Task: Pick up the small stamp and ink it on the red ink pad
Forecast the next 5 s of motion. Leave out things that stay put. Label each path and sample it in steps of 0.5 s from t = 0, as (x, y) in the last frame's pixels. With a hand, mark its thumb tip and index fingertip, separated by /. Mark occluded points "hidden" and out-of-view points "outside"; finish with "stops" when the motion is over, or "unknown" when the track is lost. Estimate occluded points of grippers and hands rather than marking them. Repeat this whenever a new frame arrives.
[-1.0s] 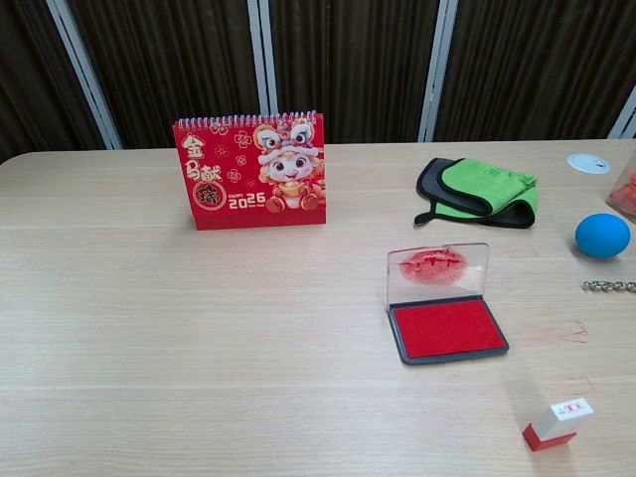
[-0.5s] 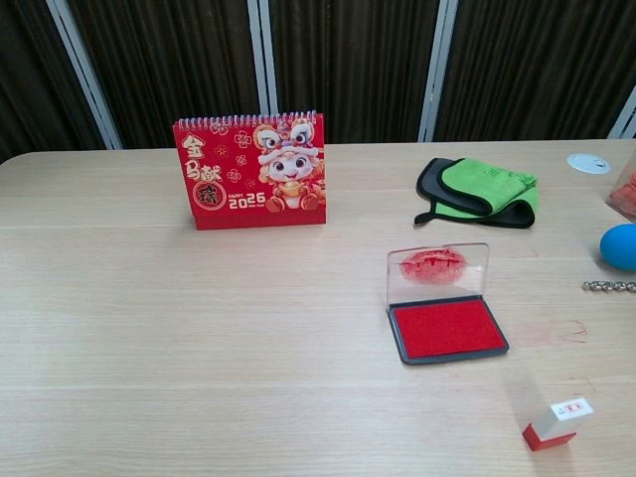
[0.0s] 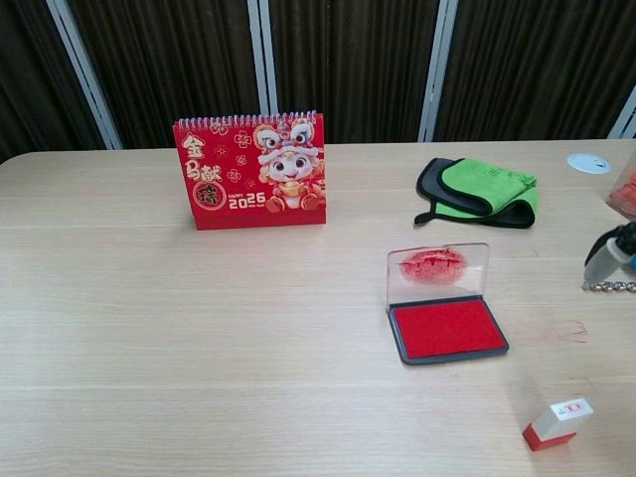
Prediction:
small white and red stamp: (558, 424) (558, 424) (558, 424) (558, 424) (556, 415) (546, 367) (514, 304) (480, 299) (468, 314) (465, 320) (474, 306)
blue ball: (634, 253) (634, 253) (631, 246) (608, 236) (606, 235) (628, 241) (634, 247) (632, 243) (621, 233) (618, 233) (628, 243)
grey robot hand: (634, 363)/(589, 279) (615, 421)/(547, 358) (588, 436)/(539, 389) (570, 440)/(533, 405) (561, 420)/(539, 397) (551, 371)/(538, 350) (518, 304)/(507, 287) (480, 298)/(473, 283) (467, 312)/(461, 297) (462, 318)/(456, 304) (472, 304)/(466, 290)

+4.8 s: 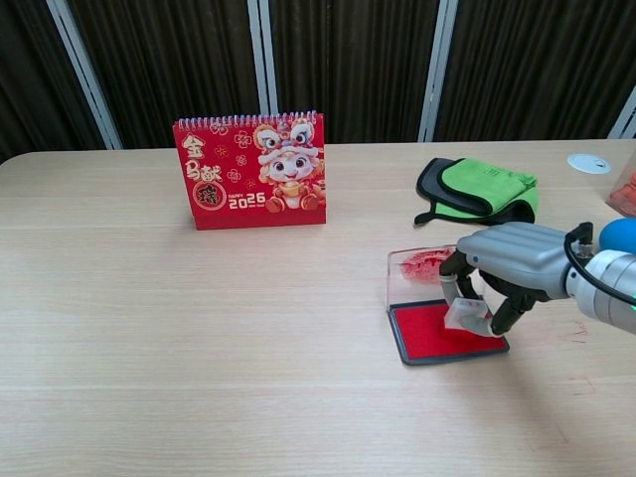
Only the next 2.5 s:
small white and red stamp: (464, 321) (490, 283) (548, 283) (587, 303) (594, 312) (596, 314)
grey robot hand: (461, 320)/(455, 306) (488, 281)/(483, 266) (548, 281)/(542, 267) (589, 301)/(579, 287) (600, 318)/(584, 296) (609, 320)/(571, 273)

